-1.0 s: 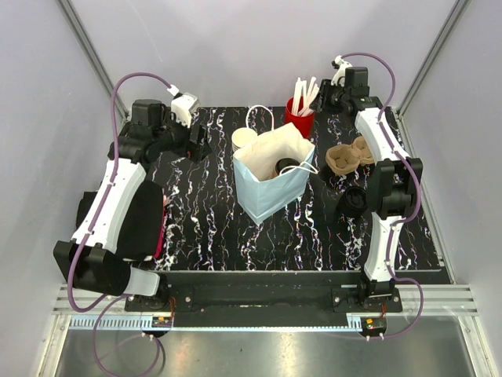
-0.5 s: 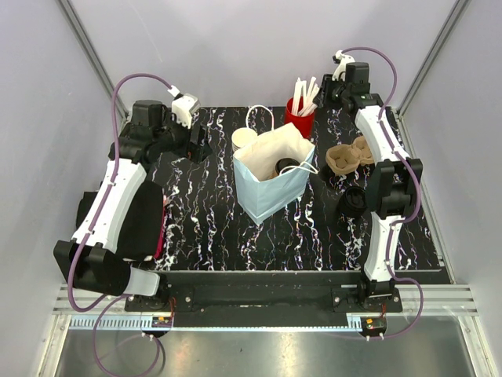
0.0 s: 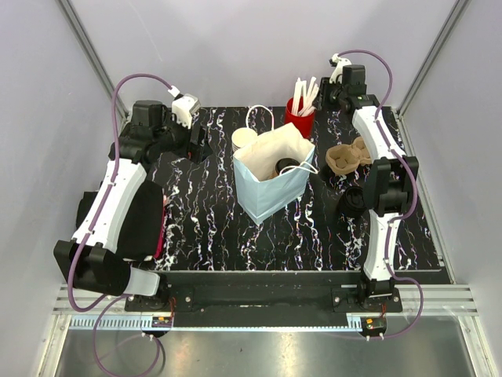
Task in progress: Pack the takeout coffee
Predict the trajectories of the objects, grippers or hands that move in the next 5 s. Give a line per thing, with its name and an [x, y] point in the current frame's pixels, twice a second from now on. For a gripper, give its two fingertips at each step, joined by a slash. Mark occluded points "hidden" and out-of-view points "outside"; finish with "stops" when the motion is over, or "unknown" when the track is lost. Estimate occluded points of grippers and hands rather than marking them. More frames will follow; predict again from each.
white wrapped straw: [308, 104] [308, 104] [308, 103] [315, 97] [323, 91] hidden hidden hidden hidden hidden hidden
robot's left gripper: [190, 139]/[212, 151] [190, 139]/[212, 151] [190, 139]/[212, 151] [190, 139]/[212, 151] [178, 136]/[202, 150] [171, 148]/[195, 162] [170, 150]/[194, 163] [170, 150]/[195, 163] [170, 151]/[195, 163] [176, 141]/[200, 157] [217, 130]/[236, 149]
robot's right gripper: [314, 104]/[320, 104] [315, 104]/[318, 104] [314, 106]/[314, 106] [330, 81]/[330, 81] [344, 82]/[344, 82] [306, 123]/[306, 123] [271, 148]/[271, 148] [259, 161]/[259, 161] [256, 168]/[260, 159] [284, 117]/[294, 107] [316, 117]/[326, 109]

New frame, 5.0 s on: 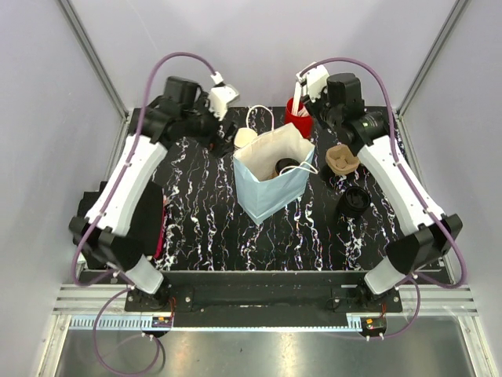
coffee cup with black lid: [286, 170] [286, 170] [286, 170] [286, 170] [286, 170] [288, 173] [288, 180] [289, 183] stops
robot's left gripper: [213, 128]/[233, 148] [228, 134]/[246, 153] [232, 136]/[250, 154] [237, 139]/[247, 150] [244, 145]/[245, 146] [249, 139]/[249, 140] [254, 136]/[254, 136] [254, 134]/[259, 139] [235, 117]/[255, 139] [182, 100]/[211, 118] [107, 107]/[147, 112]
robot's right gripper: [317, 113]/[327, 105] [301, 130]/[313, 122] [300, 136]/[307, 131] [303, 137]/[304, 137] [303, 139]/[303, 139] [305, 144]/[305, 144] [304, 156]/[304, 156] [304, 160]/[310, 157] [303, 152]/[329, 134] [323, 144]/[354, 122] [358, 115]/[399, 103]

